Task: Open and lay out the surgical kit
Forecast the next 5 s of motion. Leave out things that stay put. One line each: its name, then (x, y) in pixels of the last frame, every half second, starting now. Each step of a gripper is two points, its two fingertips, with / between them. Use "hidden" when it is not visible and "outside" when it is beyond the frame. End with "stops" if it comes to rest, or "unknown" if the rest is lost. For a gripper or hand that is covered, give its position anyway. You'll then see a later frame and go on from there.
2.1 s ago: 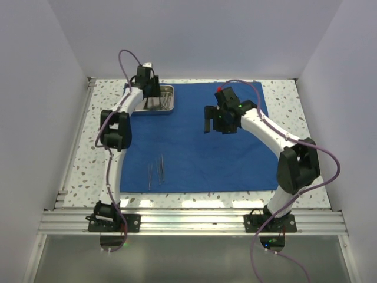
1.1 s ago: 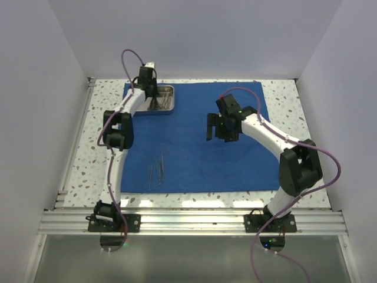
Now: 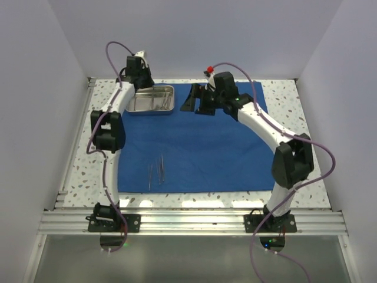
steel scalpel handle: (153, 96) (160, 94) (168, 94) (172, 96) (177, 101) (196, 135) (201, 157) (197, 167) stops
robot's left gripper: (154, 83)/(154, 83) (159, 75)/(159, 75) (172, 82)/(172, 82) (175, 80)/(175, 80) (171, 81)/(179, 79) (149, 76)/(166, 70) (148, 87)/(165, 82) (148, 87)/(165, 82) (146, 78)/(164, 75) (142, 95)/(158, 95) (144, 97)/(158, 97)
robot's right gripper: (181, 109)/(195, 112) (167, 99)/(177, 104) (164, 98)/(175, 103) (169, 101)/(174, 103) (173, 103)/(173, 103) (195, 135)/(195, 135) (203, 165)/(203, 165) (196, 168)/(206, 171) (198, 160)/(215, 164) (201, 148)/(219, 151) (198, 148)/(216, 151)

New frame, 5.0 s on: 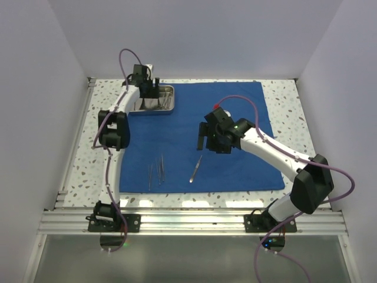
steel scalpel handle: (150, 103) (150, 103) (150, 102) (148, 101) (142, 91) (149, 92) (163, 92) (168, 96) (174, 100) (192, 122) (214, 158)
robot's left gripper: (144, 97)/(158, 97) (149, 95)/(153, 96) (151, 95)/(151, 95) (150, 94)/(150, 94) (142, 81)/(142, 81) (150, 80)/(150, 80) (165, 75)/(165, 75) (172, 83)/(173, 83) (173, 82)/(173, 82) (162, 82)/(178, 77) (156, 84)/(172, 78)
robot's right gripper: (198, 149)/(216, 151) (196, 148)/(214, 150) (198, 147)/(215, 149) (198, 147)/(215, 149) (193, 142)/(210, 144) (160, 102)/(176, 104) (159, 107)/(172, 110) (165, 103)/(171, 104) (171, 104)/(171, 104) (190, 114)/(190, 114) (218, 174)/(218, 174)

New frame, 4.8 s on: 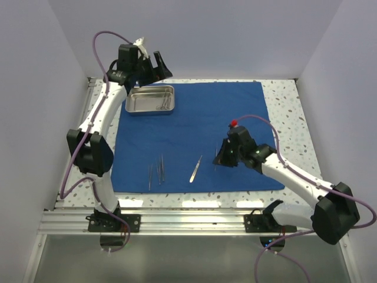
steel scalpel handle: (216, 157) (211, 161) (205, 165) (203, 169) stops
robot's left gripper: (155, 80)/(172, 75) (155, 89)/(171, 83) (154, 89)/(170, 84) (154, 89)/(170, 84) (154, 81)/(171, 76) (154, 95)/(168, 93) (152, 95)/(163, 94) (153, 95)/(163, 95) (156, 95)/(167, 95) (153, 95)/(163, 95) (158, 96)/(161, 96)
robot's right gripper: (214, 161)/(214, 161) (212, 173)/(212, 173) (203, 169)/(203, 169) (196, 171)/(205, 174) (195, 164)/(213, 166) (197, 148)/(216, 150) (195, 151)/(214, 153) (194, 151)/(213, 152) (197, 152)/(216, 154) (202, 154)/(221, 156) (202, 154)/(221, 156)

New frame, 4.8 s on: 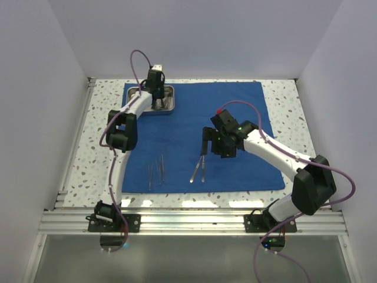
steel scalpel handle: (163, 100) (163, 101) (161, 101) (154, 94) (154, 93) (164, 95) (169, 99) (180, 111) (200, 139) (200, 162) (191, 167)
robot's left gripper: (156, 95)/(161, 95) (161, 96)/(161, 96) (162, 93)/(163, 93) (153, 82)/(153, 82) (154, 78)/(154, 78) (167, 79)/(167, 79) (170, 87)/(170, 87) (168, 88)/(173, 86) (153, 83)/(170, 77) (154, 93)/(170, 88) (152, 96)/(169, 91)
robot's right gripper: (202, 154)/(221, 156) (203, 154)/(221, 156) (203, 154)/(222, 156) (200, 148)/(219, 150) (185, 121)/(201, 122) (166, 104)/(179, 106) (167, 102)/(172, 103) (173, 105)/(173, 105) (203, 146)/(203, 146) (198, 161)/(198, 161) (189, 167)/(189, 167)

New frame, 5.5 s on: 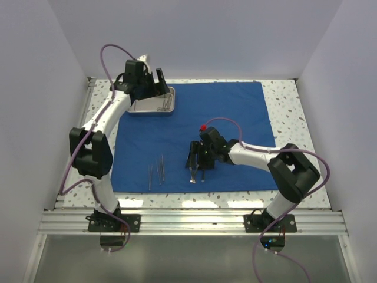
ring-handled steel forceps: (165, 104) (165, 104) (165, 104) (165, 104) (165, 104) (163, 102) (157, 93) (160, 86) (171, 85) (178, 90) (194, 100)
robot's left gripper: (152, 95)/(169, 91) (151, 83)/(169, 82) (152, 95)/(168, 94) (155, 96)/(168, 97) (162, 97)/(163, 97) (161, 95)/(161, 95) (154, 79)/(154, 79) (160, 72)/(160, 72) (170, 69)/(170, 69) (182, 72)/(182, 72) (172, 76)/(189, 73)
robot's right gripper: (186, 166)/(198, 168) (191, 141)/(204, 140) (202, 142)/(215, 142) (202, 144)/(214, 144) (204, 142)/(215, 143) (205, 142)/(215, 142) (203, 141)/(213, 141) (180, 99)/(194, 101) (168, 87)/(181, 90) (177, 89)/(177, 89) (191, 106)/(191, 106)

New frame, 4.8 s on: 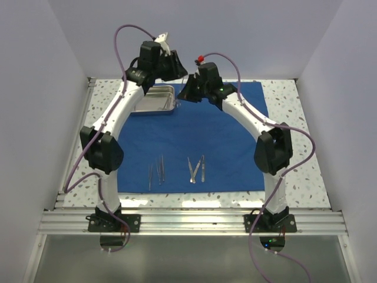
ring-handled steel forceps: (180, 93) (216, 116) (227, 150) (233, 170) (235, 172) stops
robot's left gripper: (180, 74)/(187, 73) (164, 75)/(182, 73) (163, 85)/(179, 83) (162, 86)/(179, 84) (161, 85)/(178, 83) (153, 95)/(169, 95) (155, 98)/(170, 99) (160, 95)/(169, 96) (165, 96)/(165, 96) (163, 96)/(163, 96) (153, 83)/(153, 83)
robot's right gripper: (179, 97)/(179, 97) (216, 120)/(216, 120) (231, 167)/(231, 167) (230, 173)/(235, 173) (231, 164)/(250, 163) (231, 152)/(251, 152) (230, 150)/(250, 150) (229, 149)/(248, 148) (228, 149)/(246, 147) (228, 148)/(246, 147) (225, 147)/(243, 146)

